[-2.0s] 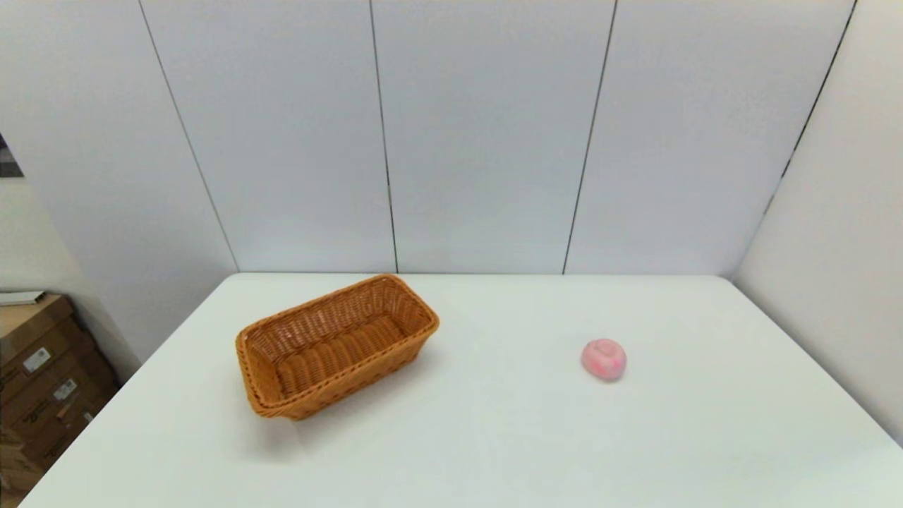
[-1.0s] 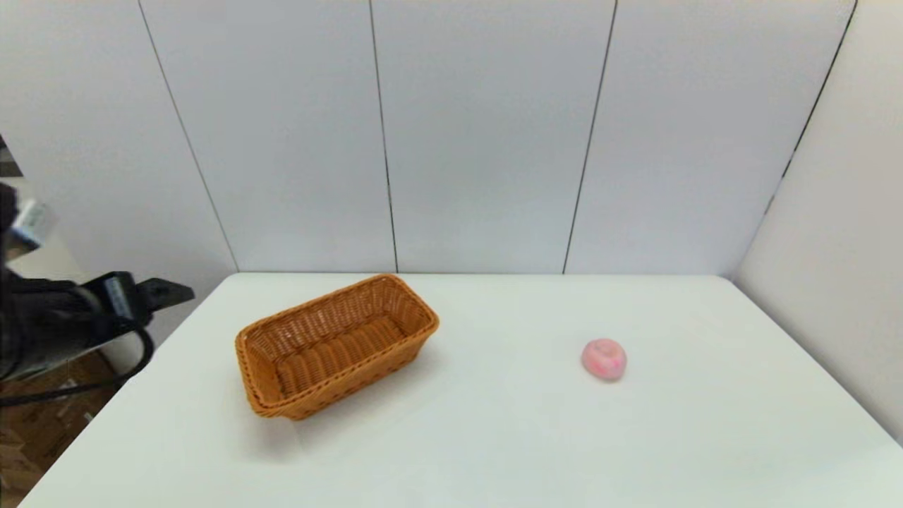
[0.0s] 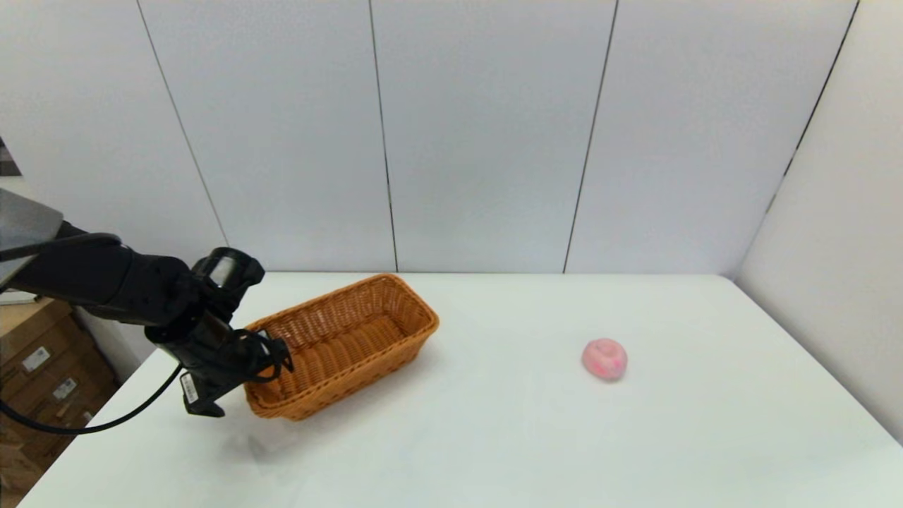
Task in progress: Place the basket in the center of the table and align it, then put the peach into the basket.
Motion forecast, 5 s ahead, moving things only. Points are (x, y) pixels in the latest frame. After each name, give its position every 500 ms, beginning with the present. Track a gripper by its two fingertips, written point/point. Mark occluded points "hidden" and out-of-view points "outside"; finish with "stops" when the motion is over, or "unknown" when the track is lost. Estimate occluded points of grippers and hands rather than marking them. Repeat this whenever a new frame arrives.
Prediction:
brown wicker basket: (337, 347) (337, 347) (339, 339) (351, 312) (389, 324) (451, 367) (480, 401) stops
robot's left gripper: (228, 409)/(291, 367) (241, 410)/(278, 383) (262, 395)/(270, 389) (287, 363)/(293, 356) (303, 361)/(310, 355) (363, 385)/(371, 383) (389, 408)/(397, 406) (390, 413)/(398, 411) (374, 410)/(408, 400) (331, 355)/(380, 338) (180, 324)/(247, 300)

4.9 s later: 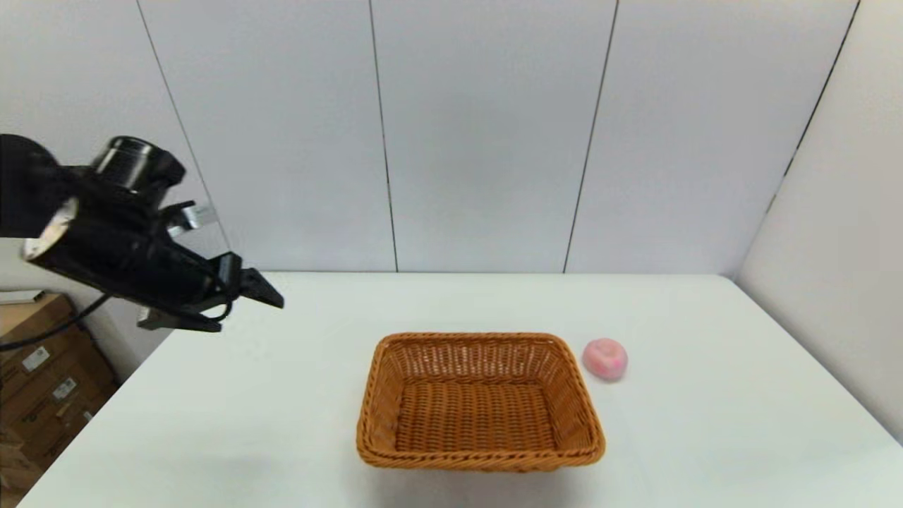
robot's left gripper: (225, 322)/(285, 300) (60, 365)/(151, 341) outside/(81, 507) outside outside outside outside stops
robot's right gripper: outside outside outside outside outside outside outside outside (737, 280)/(821, 313) (609, 323)/(677, 345) (581, 333)/(642, 349)

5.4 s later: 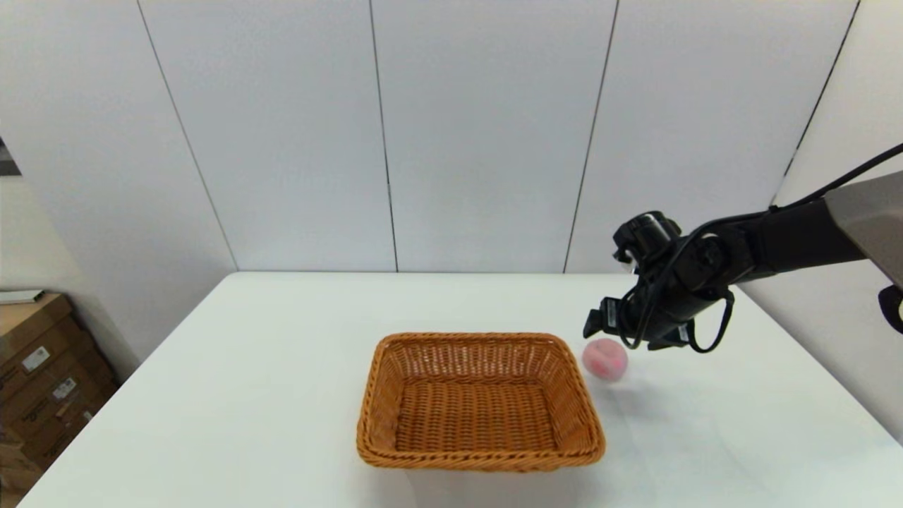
pink peach: (604, 358) (604, 358) (604, 358) (608, 351) (617, 325) (580, 318) (515, 350) (486, 388) (493, 415) (497, 429) (497, 429)
robot's right gripper: (591, 343)/(651, 355) (587, 355)/(645, 366) (592, 361)/(618, 366) (608, 352)/(610, 352) (616, 320)/(619, 321) (566, 317)/(569, 317) (494, 362)/(497, 362) (462, 385)/(496, 383) (499, 335)/(546, 343) (624, 286)/(670, 311) (713, 297)/(762, 332)

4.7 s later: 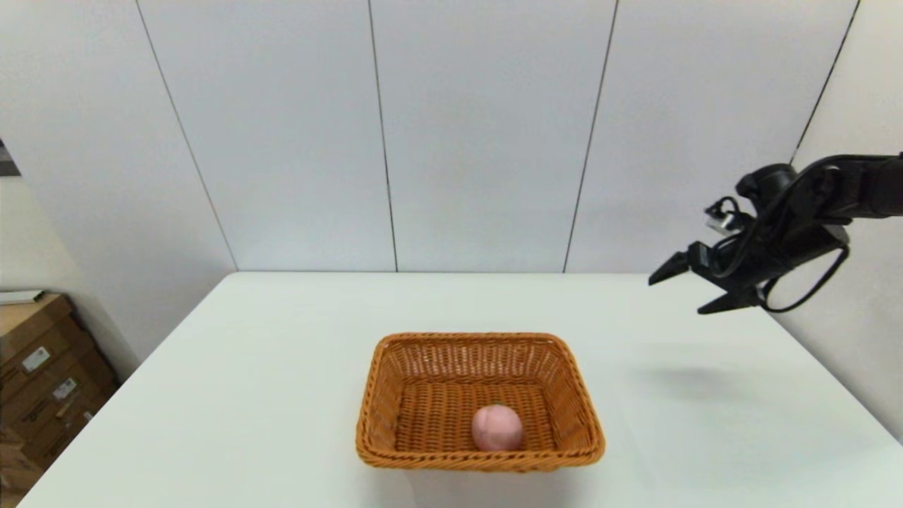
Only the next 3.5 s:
robot's right gripper: (662, 292)/(709, 320) (734, 302)/(785, 335) (808, 342)/(862, 361) (888, 384)/outside outside outside stops

